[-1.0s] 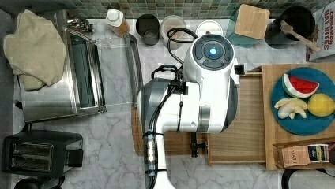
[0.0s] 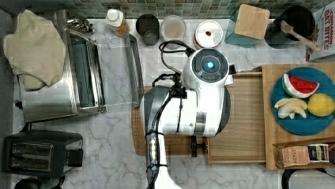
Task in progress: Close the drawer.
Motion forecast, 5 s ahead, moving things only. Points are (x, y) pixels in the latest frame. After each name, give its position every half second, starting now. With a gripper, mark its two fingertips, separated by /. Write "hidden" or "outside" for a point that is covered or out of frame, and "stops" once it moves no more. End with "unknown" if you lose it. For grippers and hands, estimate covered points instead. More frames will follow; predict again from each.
wooden drawer with black handle: (234, 118) (234, 118) (234, 118) (234, 118) (234, 118) (234, 118) (234, 118) (241, 118) (263, 117) (286, 117) (290, 117)
robot gripper: (200, 92)/(200, 97) (198, 105)/(199, 110) (195, 113)/(196, 117) (184, 115)/(185, 119) (178, 113)/(179, 117) (181, 113)/(182, 117) (186, 116)/(187, 120) (196, 116)/(197, 119) (219, 115)/(220, 119) (243, 115)/(244, 119) (247, 114)/(248, 118)

